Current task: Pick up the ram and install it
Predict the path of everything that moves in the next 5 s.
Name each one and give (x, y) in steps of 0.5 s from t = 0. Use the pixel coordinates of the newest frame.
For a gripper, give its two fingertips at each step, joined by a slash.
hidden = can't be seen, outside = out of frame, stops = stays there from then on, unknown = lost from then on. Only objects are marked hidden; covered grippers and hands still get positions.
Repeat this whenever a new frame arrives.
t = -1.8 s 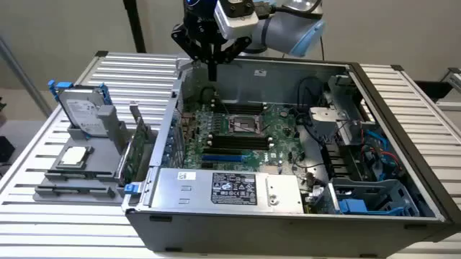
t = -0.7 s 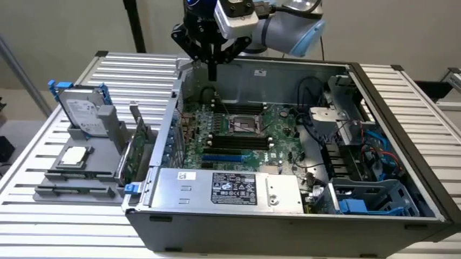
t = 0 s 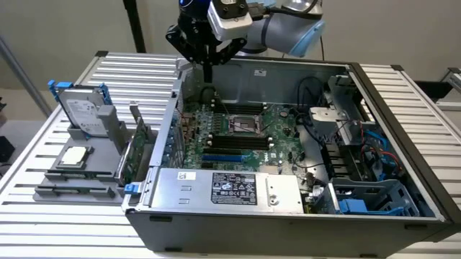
gripper: (209, 79)/(209, 79) (196, 82)/(196, 82) (183, 86)/(183, 86) (169, 89)/(169, 89) (156, 93)/(156, 93) (143, 97)/(143, 97) (130, 101)/(130, 101) (117, 104)/(117, 104) (104, 107)/(104, 107) (90, 111)/(90, 111) (78, 114)/(78, 114)

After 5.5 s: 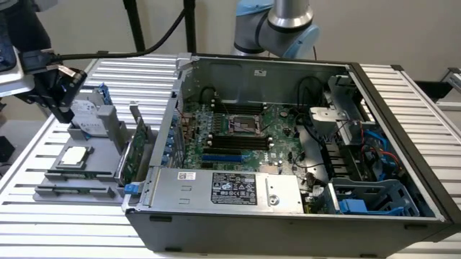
gripper: (68, 119)/(68, 119) (58, 127)/(58, 127) (50, 133)/(50, 133) (44, 136)/(44, 136) (41, 138)/(41, 138) stops

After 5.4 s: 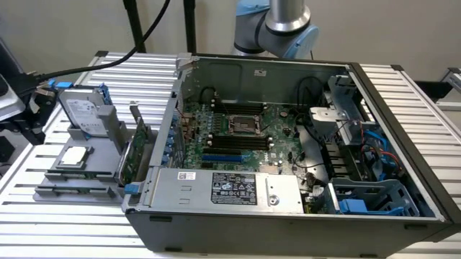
gripper: (40, 140)/(40, 140) (40, 142)/(40, 142) (41, 143)/(41, 143) (42, 145)/(42, 145) (43, 147)/(43, 147) (44, 149)/(44, 149) (45, 152)/(45, 152) (46, 154)/(46, 154) (47, 156)/(47, 156) (48, 158)/(48, 158) (49, 159)/(49, 159)

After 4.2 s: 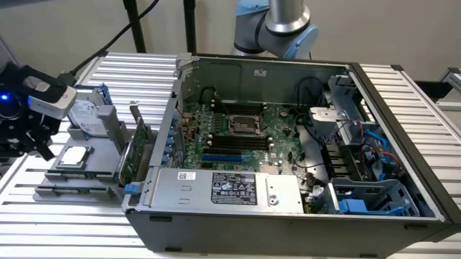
gripper: (47, 156)/(47, 156) (48, 158)/(48, 158) (49, 160)/(49, 160) (50, 162)/(50, 162) (51, 163)/(51, 163) (54, 164)/(54, 164) (55, 166)/(55, 166) (58, 168)/(58, 168) (69, 149)/(46, 188) (70, 152)/(49, 191) (71, 156)/(51, 195)

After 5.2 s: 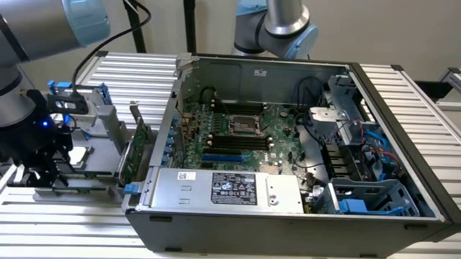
gripper: (72, 157)/(52, 197) (74, 160)/(54, 199) (77, 163)/(58, 202) (79, 165)/(61, 204) (81, 168)/(63, 206) (82, 169)/(64, 208) (82, 169)/(65, 208) (82, 169)/(65, 207) (77, 190)/(77, 190) stops

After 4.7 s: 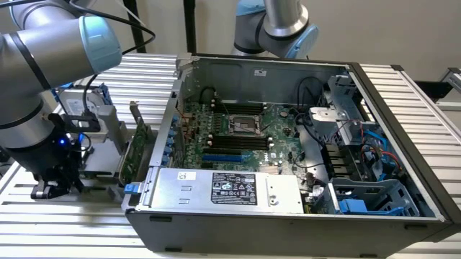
green RAM stick: (73, 190) (73, 190) (73, 189) (72, 187) (70, 184) (69, 182) (65, 176) (61, 169) (59, 162) (61, 155) (67, 147)
gripper: (77, 190)/(77, 190) (77, 190)/(77, 190) (77, 190)/(77, 190) (76, 190)/(76, 190) (75, 188)/(75, 188) (71, 183)/(71, 183) (66, 176)/(66, 176) (61, 170)/(61, 170) (60, 163)/(60, 163) (63, 155)/(63, 155) (70, 147)/(70, 147)

